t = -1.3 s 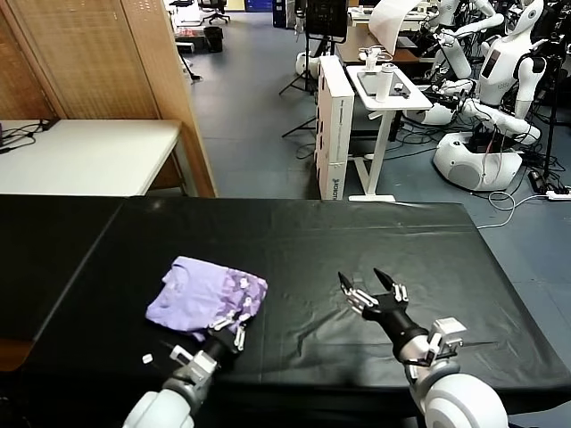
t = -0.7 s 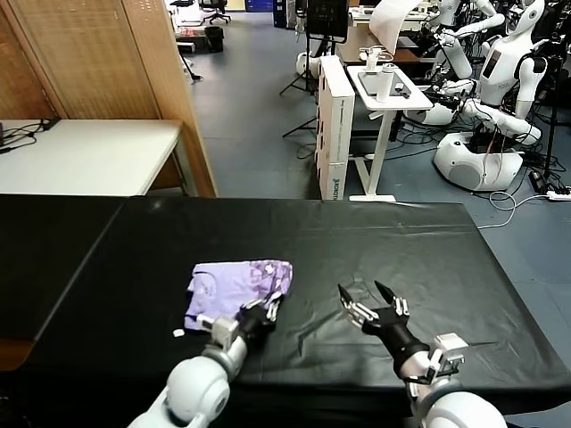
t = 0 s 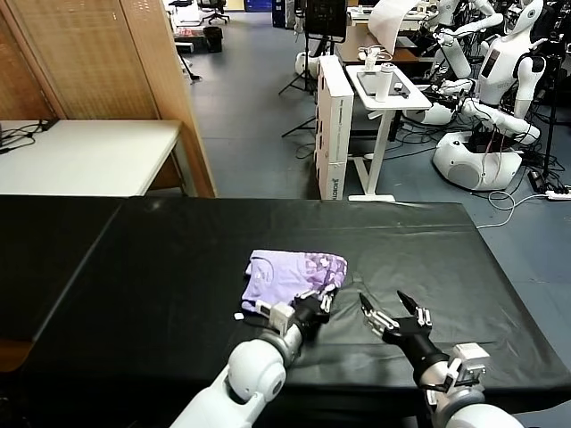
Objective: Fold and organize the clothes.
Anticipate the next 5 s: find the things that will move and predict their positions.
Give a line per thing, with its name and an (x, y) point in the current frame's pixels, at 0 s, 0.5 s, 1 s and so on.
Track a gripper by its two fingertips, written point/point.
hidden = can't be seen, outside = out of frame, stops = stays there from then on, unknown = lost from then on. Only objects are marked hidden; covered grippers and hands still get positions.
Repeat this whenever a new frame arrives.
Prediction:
robot's left gripper: (335, 282)/(340, 285) (333, 278)/(365, 288) (283, 253)/(316, 268) (233, 278)/(264, 297) (227, 282)/(256, 301) (227, 281)/(257, 300) (226, 280)/(256, 298) (220, 289)/(250, 309) (221, 271)/(255, 288) (205, 244)/(246, 257) (167, 270)/(210, 275)
robot's right gripper: (398, 288)/(360, 289) (396, 290)/(358, 292) (391, 277)/(354, 286) (382, 279)/(348, 292) (379, 286)/(347, 301) (372, 280)/(338, 296) (365, 291)/(333, 307) (375, 289)/(344, 306) (371, 273)/(338, 288) (402, 252)/(364, 258) (417, 273)/(376, 277)

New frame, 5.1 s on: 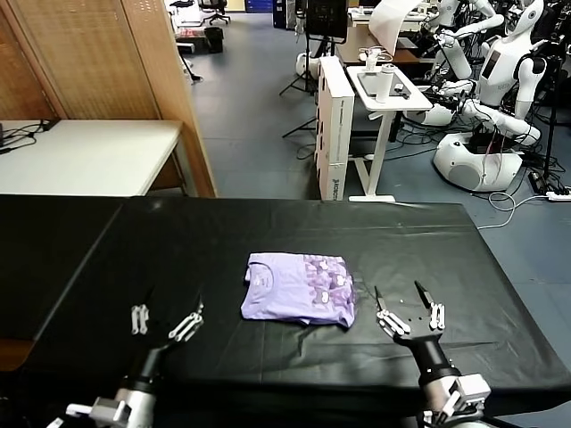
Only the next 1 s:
robot's left gripper: (163, 275)/(207, 281) (153, 289)/(197, 293) (154, 291)/(198, 296)
robot's right gripper: (416, 276)/(376, 281) (422, 285)/(380, 288) (425, 291)/(382, 294)

